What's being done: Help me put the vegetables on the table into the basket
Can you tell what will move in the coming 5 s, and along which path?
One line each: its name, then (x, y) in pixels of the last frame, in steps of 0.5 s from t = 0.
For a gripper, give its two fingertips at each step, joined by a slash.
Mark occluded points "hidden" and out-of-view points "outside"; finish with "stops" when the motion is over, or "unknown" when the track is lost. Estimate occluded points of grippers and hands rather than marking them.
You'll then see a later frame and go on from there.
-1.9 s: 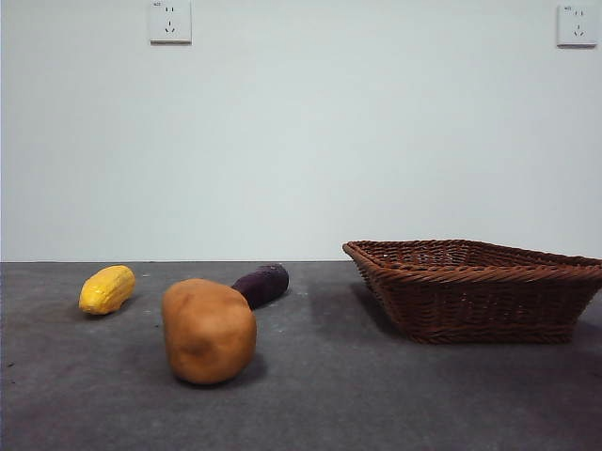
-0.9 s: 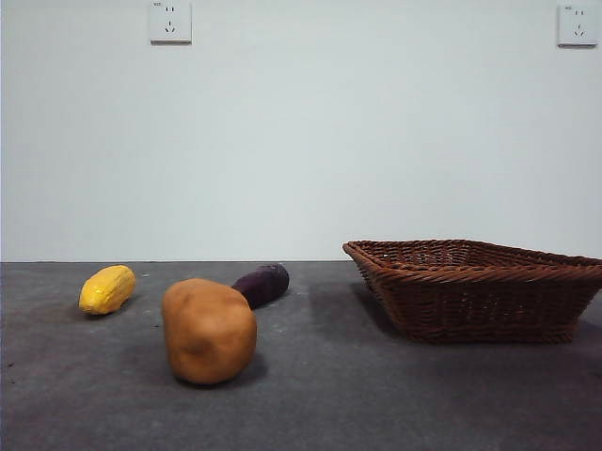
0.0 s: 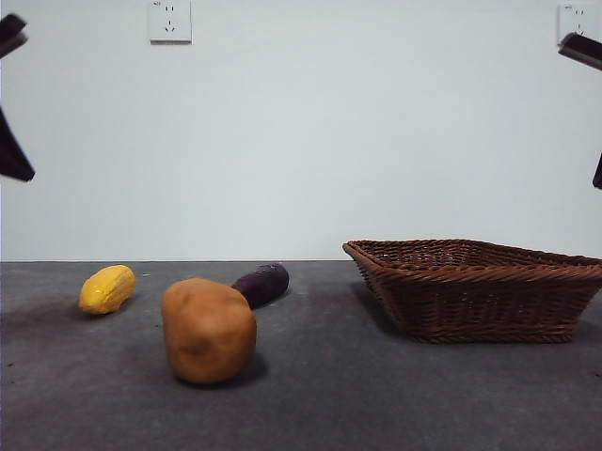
brown wicker basket: (476, 289) (476, 289) (476, 289) (475, 290) (480, 267) (497, 185) (504, 119) (511, 125) (512, 154) (469, 151) (464, 148)
yellow corn cob: (107, 289) (107, 289) (107, 289) (107, 289) (107, 289) (107, 289) (104, 290) (140, 238) (274, 112) (360, 104) (362, 153)
left gripper: (0, 197)/(31, 178) (0, 148)/(47, 129) (0, 127)/(56, 109) (0, 159)/(48, 141) (11, 208)/(62, 193) (48, 266)/(127, 258) (79, 291)/(140, 293) (124, 234)/(161, 236) (250, 118)/(293, 102) (340, 116)/(385, 100) (304, 129)/(373, 96)
right gripper: (594, 186)/(600, 216) (535, 199)/(590, 230) (498, 228)/(578, 251) (510, 265)/(558, 270) (531, 242)/(543, 239) (551, 153)/(562, 148) (572, 84)/(583, 80) (585, 83)/(593, 80) (574, 111)/(580, 106) (513, 112)/(524, 107) (507, 107)/(519, 102)

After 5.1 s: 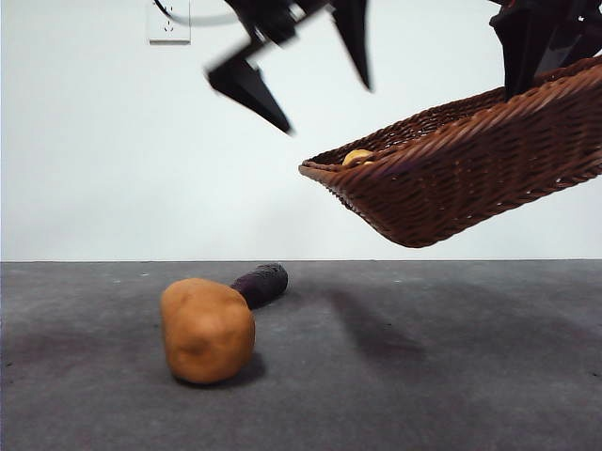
brown wicker basket: (467, 151) (468, 157) (501, 165) (505, 167) (506, 167) (503, 167) (482, 162) (443, 148) (446, 149) (506, 167) (512, 169)
yellow corn cob: (363, 171) (369, 172) (421, 176) (428, 176) (429, 176) (426, 176) (399, 173) (342, 161) (346, 161) (431, 176) (439, 178)
orange-brown potato: (209, 331) (209, 331) (209, 331) (208, 329) (203, 326) (251, 219) (368, 46) (395, 98) (419, 132) (507, 151) (516, 153)
left gripper: (289, 132)/(369, 90) (179, 73)/(260, 46) (112, 168)/(217, 136) (109, 311)/(237, 278) (130, 356)/(248, 339) (213, 243)/(293, 226) (343, 79)/(417, 30) (354, 111)/(449, 73) (321, 136)/(430, 109) (231, 179)/(312, 162) (226, 265)/(292, 255)
right gripper: (510, 109)/(522, 103) (509, 118)/(522, 112) (558, 125)/(569, 119) (565, 126)/(576, 120) (565, 126)/(577, 120) (563, 126)/(574, 120) (540, 121)/(551, 115) (487, 109)/(499, 103) (492, 108)/(504, 103) (574, 123)/(586, 117) (581, 125)/(593, 119)

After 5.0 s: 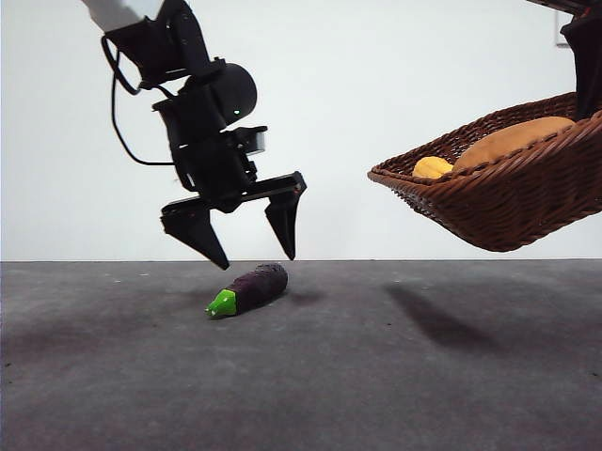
brown wicker basket: (512, 169) (512, 169) (512, 170) (514, 170) (499, 150) (442, 104) (432, 108) (455, 204) (471, 279) (468, 287) (468, 287)
yellow corn cob: (439, 178) (439, 178) (440, 178) (442, 179) (415, 163) hidden hidden (361, 200) (391, 264) stops
orange-brown potato: (516, 153) (516, 153) (518, 153) (522, 151) (489, 134) hidden hidden (421, 195) (443, 272) (435, 275) (435, 275)
purple eggplant with green stem: (249, 290) (249, 290) (249, 289) (246, 283) (356, 11) (383, 22) hidden hidden (463, 256) hidden hidden
left gripper: (226, 269)/(292, 259) (233, 280)/(288, 274) (237, 281)/(274, 281) (233, 279)/(263, 290) (337, 19)/(367, 16) (375, 45)/(415, 10) (350, 45)/(421, 7) outside outside outside outside
right gripper: (581, 125)/(593, 119) (581, 125)/(593, 119) (583, 125)/(594, 119) (585, 124)/(596, 118) (564, 109)/(576, 103) (512, 74)/(524, 69) (497, 75)/(508, 72) (496, 166)/(508, 163) (512, 256)/(525, 253) (501, 249)/(543, 262) (491, 226)/(568, 258)

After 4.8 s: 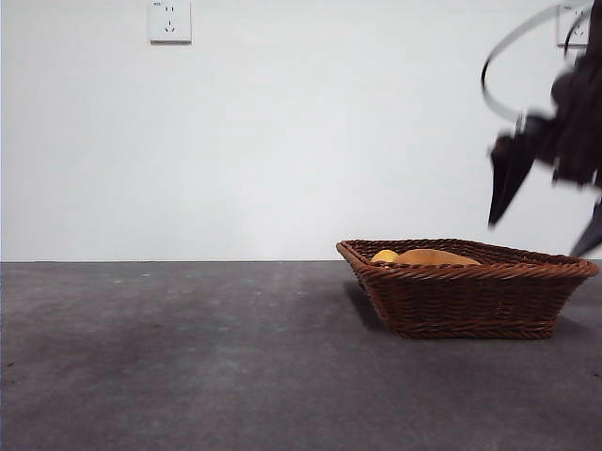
right gripper: (491, 226)/(568, 258) outside outside outside outside (573, 14)/(600, 38) (573, 14)/(600, 38) (573, 14)/(600, 38) (577, 13)/(600, 37) (584, 11)/(600, 35) outside

